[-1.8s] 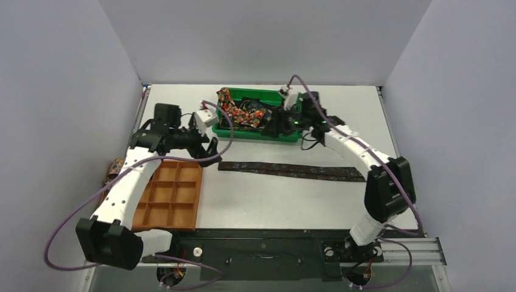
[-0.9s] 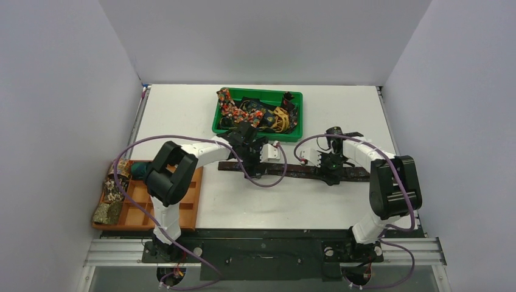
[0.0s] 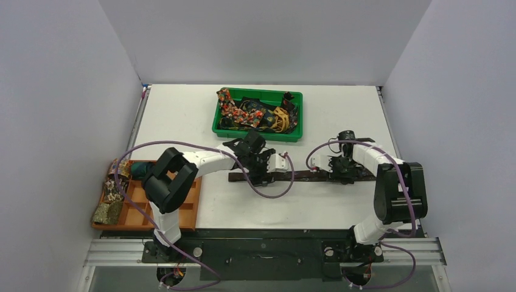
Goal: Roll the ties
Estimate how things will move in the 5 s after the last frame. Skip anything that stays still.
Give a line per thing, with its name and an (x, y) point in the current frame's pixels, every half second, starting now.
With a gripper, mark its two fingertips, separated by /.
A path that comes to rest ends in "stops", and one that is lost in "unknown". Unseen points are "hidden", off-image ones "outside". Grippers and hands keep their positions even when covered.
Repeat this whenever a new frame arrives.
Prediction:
dark patterned tie: (307, 175) (309, 175) (309, 175) (308, 175) (306, 174) (314, 174) (320, 174) (326, 173) (330, 173) (335, 173) (338, 173)
robot's left gripper: (267, 168)/(267, 185) (222, 153)/(237, 156) (222, 176)/(230, 173) (231, 177)/(235, 175) (222, 169)/(223, 169) (254, 165)/(255, 165) (278, 163)/(278, 162) (280, 169)/(284, 168) (280, 169)/(284, 167) (265, 151)/(274, 162) (276, 161)/(280, 181)
robot's right gripper: (344, 183)/(344, 172) (334, 161)/(341, 148) (322, 159)/(332, 151) (322, 160)/(332, 152) (315, 161)/(325, 155) (307, 163)/(314, 161) (304, 168)/(309, 167) (293, 168)/(297, 167) (285, 173)/(288, 173) stops

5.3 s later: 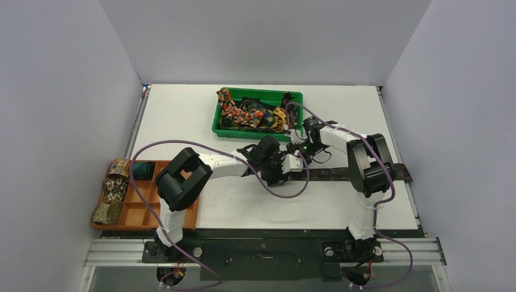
robot's left gripper: (282, 171)/(283, 184) (282, 173)/(283, 179) (271, 168)/(273, 178) (271, 172)/(272, 178) (265, 170)/(268, 183) (275, 163)/(278, 180) (270, 163)/(274, 178) (273, 167)/(275, 177) (272, 171)/(273, 176) (257, 167)/(261, 180) (267, 167)/(268, 173)

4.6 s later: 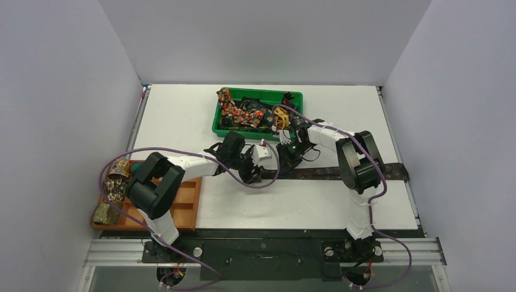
robot's left gripper: (258, 168)/(261, 180) (273, 166)/(274, 173) (279, 170)/(280, 175) (277, 171)/(278, 177) (277, 172)/(278, 177) (276, 168)/(279, 181) (283, 165)/(285, 177) (283, 169)/(283, 177) (272, 166)/(274, 180) (277, 169)/(279, 178) (288, 166)/(289, 174)

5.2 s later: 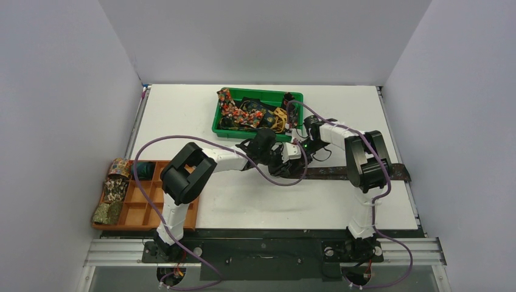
robot's left gripper: (289, 167)/(290, 174) (288, 171)/(288, 176) (288, 171)/(288, 177) (288, 171)/(288, 177) (286, 171)/(287, 181) (284, 168)/(285, 185) (290, 167)/(293, 181) (290, 171)/(291, 183) (271, 158)/(279, 178) (266, 169)/(273, 190) (276, 176)/(282, 194)
robot's right gripper: (288, 173)/(289, 173) (295, 170)/(300, 169) (288, 171)/(293, 171) (286, 169)/(290, 170) (292, 172)/(293, 172) (295, 173)/(296, 173) (294, 174)/(295, 174) (297, 177)/(298, 177) (297, 178)/(298, 178) (289, 181)/(290, 181) (285, 182)/(286, 182)

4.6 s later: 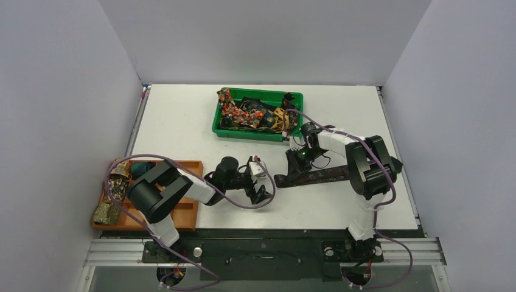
robot's left gripper: (266, 174)/(273, 195) (280, 175)/(286, 191) (282, 178)/(286, 188) (282, 181)/(283, 187) (280, 179)/(281, 184) (279, 178)/(280, 184) (279, 178)/(280, 184) (274, 171)/(279, 189) (289, 173)/(294, 187) (284, 179)/(285, 184) (284, 179)/(285, 185)
robot's right gripper: (288, 181)/(289, 181) (283, 183)/(285, 183) (282, 184)/(283, 184) (284, 184)/(285, 184) (289, 179)/(294, 180) (281, 173)/(287, 174) (283, 177)/(284, 177) (293, 181)/(295, 181) (293, 181)/(294, 181) (291, 176)/(297, 176) (284, 179)/(288, 179)

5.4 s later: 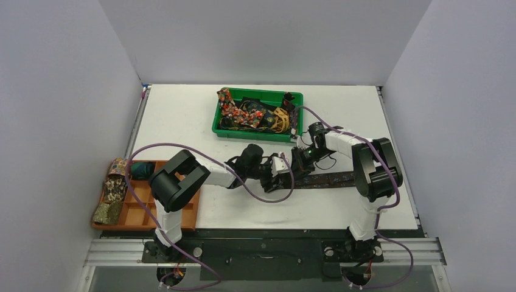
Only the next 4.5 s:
robot's left gripper: (281, 173)/(283, 187) (282, 174)/(285, 192) (294, 177)/(295, 184) (290, 179)/(290, 186) (290, 180)/(291, 186) (288, 174)/(289, 192) (297, 178)/(297, 187) (295, 179)/(296, 186) (295, 178)/(296, 186) (294, 172)/(297, 190)
robot's right gripper: (289, 180)/(290, 180) (296, 183)/(297, 183) (295, 183)/(297, 183) (293, 176)/(300, 177) (290, 181)/(291, 181) (298, 186)/(300, 187) (299, 187)/(300, 187) (297, 176)/(305, 178) (297, 179)/(299, 179) (303, 180)/(305, 181)

